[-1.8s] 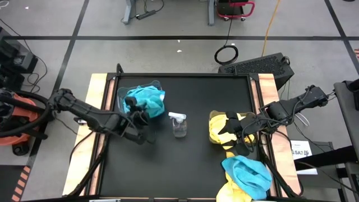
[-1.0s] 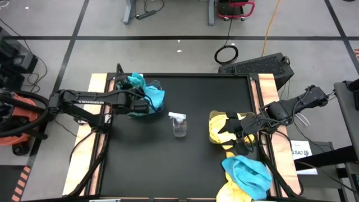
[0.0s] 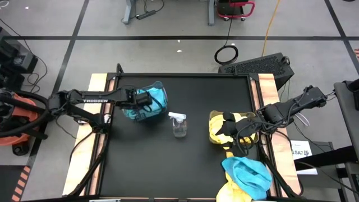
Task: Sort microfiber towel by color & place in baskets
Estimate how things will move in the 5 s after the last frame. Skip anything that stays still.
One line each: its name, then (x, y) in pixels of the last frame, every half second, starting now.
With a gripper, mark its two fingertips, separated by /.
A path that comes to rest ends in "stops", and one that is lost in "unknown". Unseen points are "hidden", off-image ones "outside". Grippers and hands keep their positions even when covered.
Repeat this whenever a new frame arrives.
light blue towel: (248, 176) (248, 176) (248, 176) (248, 176) (248, 175) (248, 175) (246, 172) (243, 168) (235, 160) (231, 160) (226, 163)
yellow towel: (242, 173) (242, 173) (242, 173) (242, 173) (242, 173) (242, 173) (241, 172) (240, 171) (234, 168) (231, 167) (226, 169)
robot's left gripper: (140, 104)/(140, 104) (140, 105)/(141, 106) (136, 102)/(138, 108) (140, 101)/(142, 108) (150, 108)/(150, 115) (157, 127)/(154, 136) (163, 148)/(159, 157) (166, 157)/(161, 165) (168, 155)/(164, 163) stops
robot's right gripper: (218, 146)/(216, 136) (219, 149)/(217, 138) (223, 155)/(220, 145) (233, 166)/(231, 155) (239, 178)/(239, 167) (247, 186)/(249, 176) (247, 181)/(249, 174) (250, 173)/(250, 172) (242, 158)/(242, 158) (239, 158)/(239, 157) (237, 160)/(237, 160)

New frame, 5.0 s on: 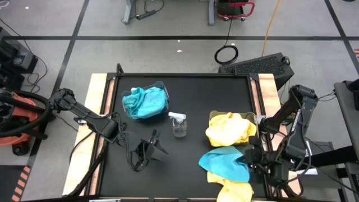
light blue towel: (226, 163) (225, 163) (224, 163) (221, 159) (209, 154) (195, 151) (190, 158) (185, 149) (187, 146) (178, 127) (164, 104)
robot's left gripper: (169, 155)/(164, 164) (169, 155)/(165, 164) (169, 155)/(165, 164) (170, 153)/(166, 162) (174, 151)/(170, 161) (184, 135)/(180, 152) (189, 142)/(180, 158) (189, 146)/(178, 162) (193, 147)/(189, 154) (179, 127)/(179, 127) (165, 94)/(165, 94)
robot's right gripper: (237, 160)/(237, 160) (231, 167)/(232, 156) (231, 164)/(232, 157) (226, 155)/(226, 155) (213, 145)/(213, 145) (198, 145)/(198, 145) (191, 146)/(191, 146) (187, 143)/(187, 143) (184, 144)/(184, 144) (191, 133)/(190, 129) (198, 124)/(199, 113)

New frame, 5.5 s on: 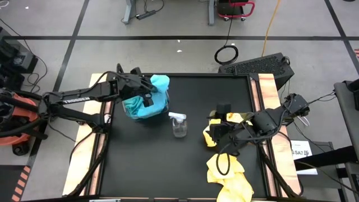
turquoise towel: (145, 103) (144, 104) (145, 105) (144, 107) (143, 109) stops
light blue towel: (153, 94) (150, 97) (149, 98) (148, 100) (147, 103) stops
yellow towel: (225, 168) (225, 168) (225, 168) (225, 168) (225, 168) (225, 168) (225, 168) (225, 168) (225, 168) (222, 167) (216, 167)
blue-gray basket: (145, 102) (145, 102) (146, 102) (145, 105) (145, 108) stops
robot's left gripper: (156, 83)/(156, 83) (150, 91)/(150, 91) (150, 99)/(150, 99) (149, 99)/(150, 102) (146, 94)/(148, 101) (141, 90)/(143, 97) (135, 103)/(134, 111) (141, 116)/(138, 125) (149, 137)/(146, 146) (154, 155)/(149, 164) (158, 166)/(154, 175)
robot's right gripper: (206, 130)/(207, 118) (211, 139)/(212, 126) (212, 142)/(213, 129) (215, 146)/(215, 133) (219, 147)/(220, 134) (220, 148)/(220, 135) (222, 160)/(222, 148) (222, 177)/(221, 166) (220, 174)/(221, 164) (219, 167)/(220, 160) (212, 162)/(211, 162)

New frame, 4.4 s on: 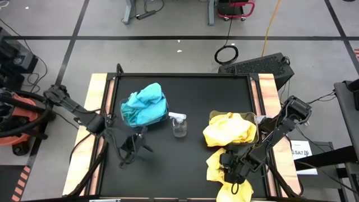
yellow towel: (223, 167) (217, 167) (212, 164) (207, 154) (209, 145) (218, 134) (226, 123) (234, 116) (236, 118) (235, 122) (232, 127)
yellow towel: (234, 190) (234, 189) (233, 187) (233, 185) (232, 182) stops
robot's left gripper: (153, 152)/(149, 161) (158, 165)/(153, 174) (162, 169)/(158, 178) (163, 169)/(158, 178) stops
robot's right gripper: (220, 169)/(221, 160) (213, 162)/(213, 161) (208, 157)/(208, 157) (208, 152)/(208, 152) (211, 145)/(211, 145) (217, 134)/(217, 134) (228, 121)/(228, 121) (242, 109)/(242, 109) (247, 107)/(247, 107) (241, 118)/(241, 118) (235, 128)/(235, 128)

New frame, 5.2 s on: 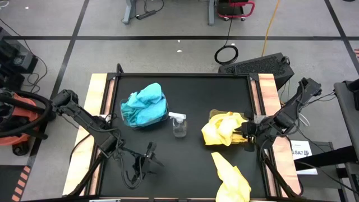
robot's left gripper: (164, 167)/(160, 176) (165, 166)/(161, 175) (166, 164)/(163, 173) (166, 164)/(162, 173) (166, 164)/(162, 173) (166, 164)/(162, 173) (166, 164)/(162, 173) (167, 163)/(163, 172) (170, 155)/(168, 164) (173, 148)/(171, 158) (175, 150)/(174, 158)
robot's right gripper: (233, 131)/(233, 131) (231, 130)/(231, 130) (229, 132)/(229, 132) (229, 134)/(229, 132) (231, 132)/(232, 126) (240, 135)/(242, 128) (236, 147)/(236, 140) (231, 175)/(228, 166) (237, 189)/(233, 183) (241, 193)/(236, 186) (239, 191)/(232, 182)

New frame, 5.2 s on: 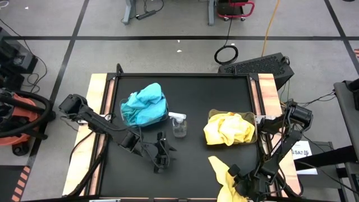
yellow towel: (233, 129) (233, 129) (233, 129) (232, 129) (231, 129) (230, 128) (229, 129) (227, 131) stops
yellow towel: (229, 183) (223, 174) (220, 160) (223, 133) (224, 131) (224, 130) (223, 130) stops
robot's left gripper: (176, 151)/(176, 160) (180, 152)/(179, 161) (182, 153)/(180, 162) (183, 154)/(181, 163) (183, 154)/(181, 163) (184, 155)/(182, 163) (184, 155)/(182, 164) (183, 156)/(181, 164) (183, 155)/(181, 164) (181, 154)/(178, 163) (165, 145)/(163, 155)
robot's right gripper: (237, 188)/(233, 184) (227, 180)/(227, 179) (226, 154)/(226, 154) (234, 125)/(234, 125) (239, 121)/(239, 121) (234, 127)/(234, 127) (232, 129)/(233, 129) (230, 131)/(233, 127) (229, 131)/(233, 124) (231, 132)/(234, 125) (236, 128)/(237, 124)

